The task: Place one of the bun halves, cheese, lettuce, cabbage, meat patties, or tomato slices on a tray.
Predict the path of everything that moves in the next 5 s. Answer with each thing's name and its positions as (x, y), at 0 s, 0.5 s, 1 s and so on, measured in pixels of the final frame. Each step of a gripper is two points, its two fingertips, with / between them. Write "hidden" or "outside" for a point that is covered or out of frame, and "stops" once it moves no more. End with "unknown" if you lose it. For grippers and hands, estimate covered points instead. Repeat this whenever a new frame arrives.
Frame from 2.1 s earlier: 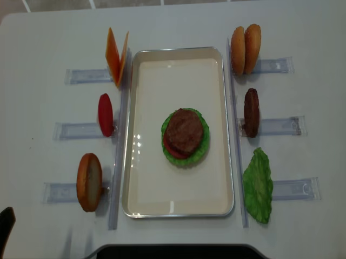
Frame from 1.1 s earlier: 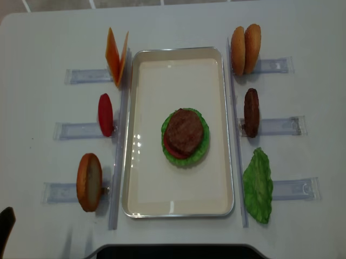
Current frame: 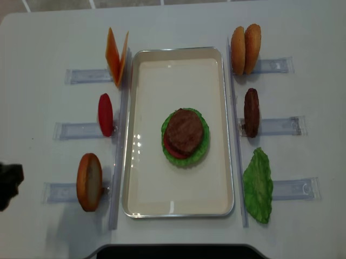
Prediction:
orange cheese slice: (123, 59) (123, 59) (123, 59) (123, 59) (123, 59) (123, 59) (123, 59) (122, 59) (127, 52) (133, 39) (134, 54)
black robot gripper: (0, 189)/(16, 190) (15, 87)/(41, 84) (38, 37)/(64, 34) (64, 27)/(89, 24) (89, 24)/(113, 21) (101, 36)/(123, 33) (112, 48)/(134, 45) (119, 54)/(130, 53) (125, 47)/(129, 47) (129, 32)/(133, 32) (129, 48)/(134, 48)

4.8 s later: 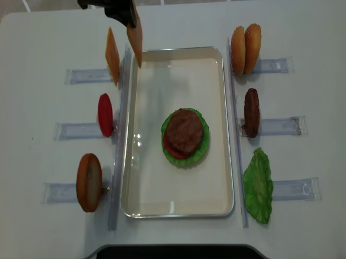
orange cheese slice: (135, 33) (133, 84) (127, 98) (150, 102) (174, 106) (186, 112) (184, 119) (184, 121) (185, 126) (183, 130) (181, 133)
black robot gripper: (130, 28)/(135, 27) (128, 79)/(134, 79) (122, 98)/(127, 97) (145, 101)/(150, 100) (168, 104)/(173, 103) (180, 110)/(184, 108) (178, 117)/(182, 115) (178, 119)/(182, 117) (179, 127)/(183, 125) (171, 132)/(179, 128) (147, 125)/(168, 121)

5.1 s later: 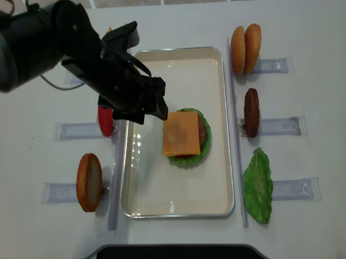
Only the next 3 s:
black robot gripper: (143, 124)/(166, 119) (119, 101)/(145, 99) (71, 73)/(100, 72) (20, 93)/(50, 90) (5, 152)/(35, 149) (3, 179)/(25, 176) (0, 207)/(15, 204)

